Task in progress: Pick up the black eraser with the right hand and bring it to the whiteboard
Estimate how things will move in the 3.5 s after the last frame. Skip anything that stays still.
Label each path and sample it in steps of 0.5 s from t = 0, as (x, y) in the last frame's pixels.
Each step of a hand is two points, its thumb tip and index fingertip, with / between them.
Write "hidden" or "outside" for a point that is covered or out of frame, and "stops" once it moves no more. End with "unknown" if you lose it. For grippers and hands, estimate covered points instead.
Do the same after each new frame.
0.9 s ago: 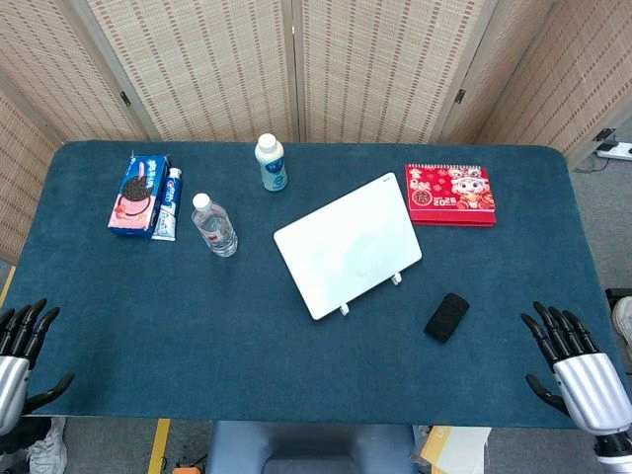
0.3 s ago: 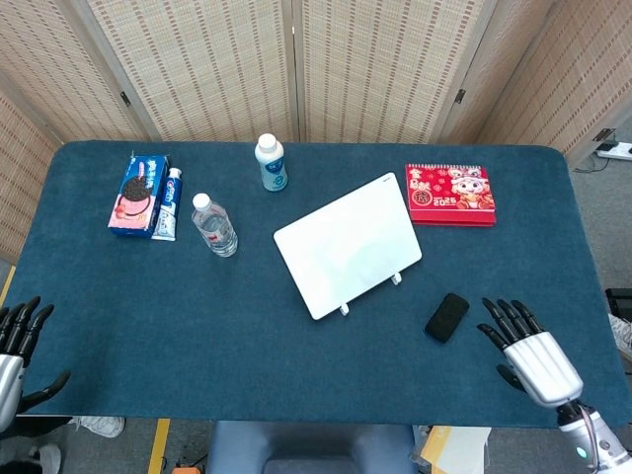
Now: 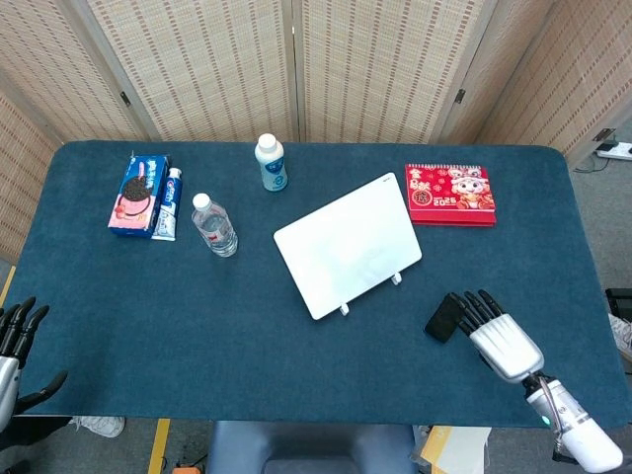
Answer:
black eraser: (446, 317) (446, 317) (446, 317) (446, 317) (448, 299) (400, 263) (370, 249) (366, 250)
left robot hand: (65, 372)/(47, 307) (62, 374)/(43, 308) (58, 375)/(38, 309) (57, 375)/(36, 310) (56, 375)/(35, 310) (64, 376)/(45, 311) (57, 377)/(37, 311) (53, 377)/(31, 310)
right robot hand: (480, 355)/(451, 314) (443, 335)/(431, 303) (436, 328)/(426, 302) (434, 326)/(428, 304) (445, 312)/(433, 285) (403, 279)/(391, 250) (374, 265)/(359, 234) (379, 270)/(360, 223)

